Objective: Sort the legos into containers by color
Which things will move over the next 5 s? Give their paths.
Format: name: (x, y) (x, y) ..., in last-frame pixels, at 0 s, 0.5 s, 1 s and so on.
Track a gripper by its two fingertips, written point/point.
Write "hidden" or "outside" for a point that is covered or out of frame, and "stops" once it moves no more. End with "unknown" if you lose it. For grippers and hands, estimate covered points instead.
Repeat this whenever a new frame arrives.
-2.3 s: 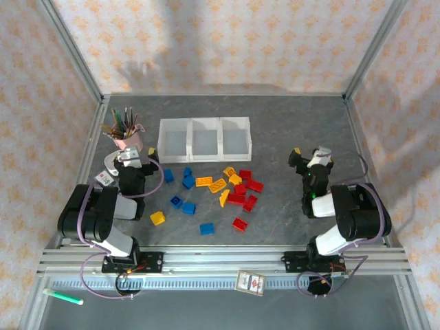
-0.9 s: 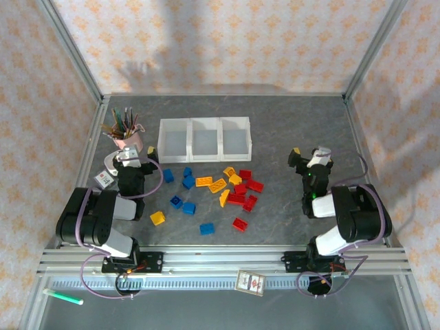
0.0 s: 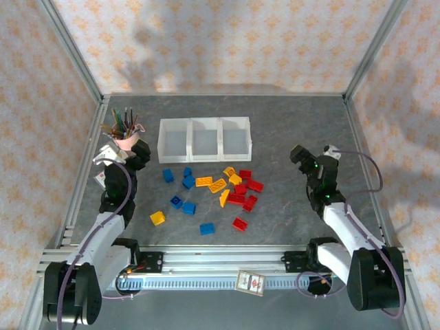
blue lego brick: (168, 175) hidden hidden hidden hidden hidden hidden hidden hidden (170, 140) (170, 140)
robot's left gripper: (119, 152)/(138, 140) (141, 171)/(161, 160) (151, 183)/(171, 175) (158, 178)/(173, 173) (162, 175)/(171, 172) (161, 166)/(167, 164) (167, 136)/(173, 134) (167, 136)/(179, 133) (169, 152)/(183, 149) (175, 171)/(192, 168) (178, 172)/(192, 170)
robot's right gripper: (299, 148)/(317, 161) (261, 157)/(281, 164) (231, 172)/(252, 175) (229, 172)/(250, 174) (228, 171)/(250, 173) (225, 168)/(246, 170) (220, 161)/(241, 163) (220, 157)/(241, 160) (224, 165)/(245, 167) (222, 171)/(242, 173) (222, 170)/(242, 172)

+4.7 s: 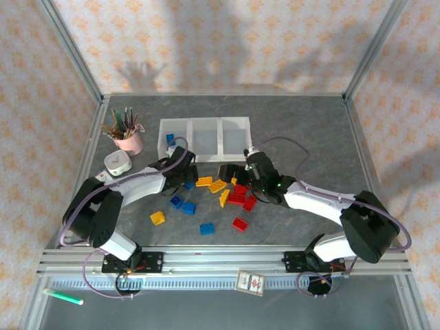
robot's left gripper: (175, 176)/(192, 173) (181, 168)/(192, 167) (184, 168)/(189, 167) (182, 161)/(186, 161) (174, 133)/(178, 132) (174, 128)/(183, 125) (174, 141)/(187, 138) (176, 173)/(193, 172) (177, 183)/(194, 183) (178, 181)/(192, 180) (180, 179)/(190, 178)
robot's right gripper: (222, 170)/(242, 172) (222, 170)/(242, 172) (222, 170)/(242, 172) (221, 167)/(242, 168) (216, 158)/(236, 160) (212, 152)/(233, 153) (219, 159)/(240, 160) (218, 179)/(238, 179) stops

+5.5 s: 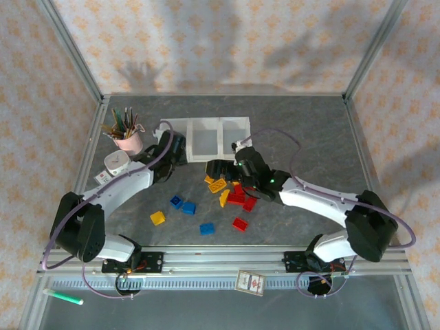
robot's left gripper: (171, 154)/(180, 152) (168, 138)/(176, 136) (166, 136)/(179, 132) (160, 150)/(175, 145) (162, 184)/(180, 180) (164, 200)/(184, 195) (171, 200)/(185, 196) (174, 199)/(183, 196) (171, 176)/(180, 173) (168, 141)/(176, 138) (167, 131)/(179, 126)
robot's right gripper: (209, 165)/(230, 166) (206, 161)/(227, 162) (205, 158)/(227, 158) (211, 164)/(232, 164) (209, 189)/(230, 187) (204, 195)/(226, 191) (205, 195)/(227, 190) (205, 194)/(227, 190) (209, 179)/(231, 178) (206, 165)/(228, 165) (204, 160)/(226, 160)

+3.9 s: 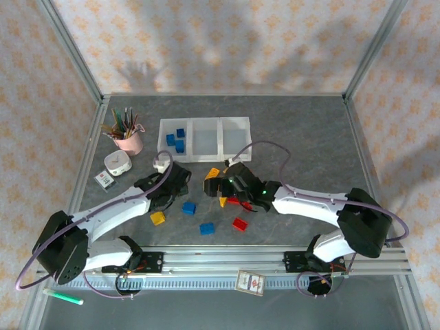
robot's left gripper: (171, 185)/(181, 183) (167, 145)/(176, 141) (167, 132)/(178, 127) (167, 131)/(183, 126) (169, 150)/(187, 145) (170, 184)/(189, 181) (178, 203)/(197, 202) (182, 208)/(198, 207) (183, 206)/(194, 205) (179, 171)/(190, 169) (165, 145)/(175, 141)
robot's right gripper: (208, 184)/(230, 182) (207, 166)/(229, 165) (204, 161)/(227, 160) (205, 162)/(227, 161) (212, 172)/(234, 170) (213, 197)/(235, 194) (214, 199)/(235, 197) (214, 199)/(235, 197) (214, 198)/(235, 195) (216, 179)/(237, 179) (213, 163)/(235, 165)

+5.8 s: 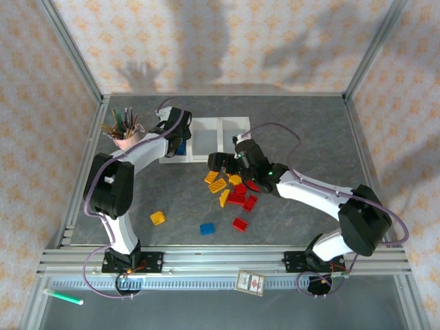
robot's left gripper: (165, 134)/(181, 129) (170, 143)/(188, 138) (189, 181)/(208, 180) (195, 210)/(216, 212) (197, 226)/(219, 228) (199, 226)/(209, 227) (202, 194)/(213, 193) (174, 151)/(184, 147) (164, 142)/(178, 138) (167, 140)/(184, 134) (189, 177)/(206, 176)
robot's right gripper: (211, 159)/(233, 160) (221, 169)/(242, 170) (231, 188)/(252, 190) (237, 198)/(257, 201) (239, 200)/(259, 203) (239, 200)/(259, 203) (235, 185)/(255, 188) (232, 166)/(253, 171) (228, 166)/(250, 170) (227, 165)/(249, 169) (235, 180)/(258, 183)

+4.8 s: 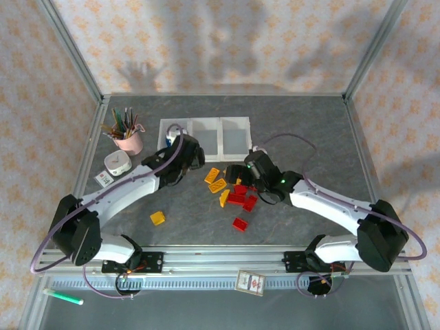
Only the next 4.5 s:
curved yellow lego brick: (224, 198) (224, 198) hidden hidden hidden hidden hidden hidden hidden (205, 148)
robot's left gripper: (180, 156)/(198, 153) (203, 194)/(220, 194) (213, 202)/(227, 204) (218, 199)/(225, 200) (217, 198)/(221, 199) (211, 175)/(216, 175) (199, 141)/(203, 140) (198, 139)/(209, 138) (205, 165)/(218, 166) (210, 179)/(224, 183)
robot's right gripper: (230, 172)/(253, 175) (240, 188)/(263, 191) (243, 189)/(266, 193) (244, 190)/(267, 194) (244, 189)/(266, 193) (236, 176)/(259, 180) (236, 163)/(257, 169) (237, 162)/(259, 168) (242, 173)/(263, 178) (245, 178)/(266, 184)

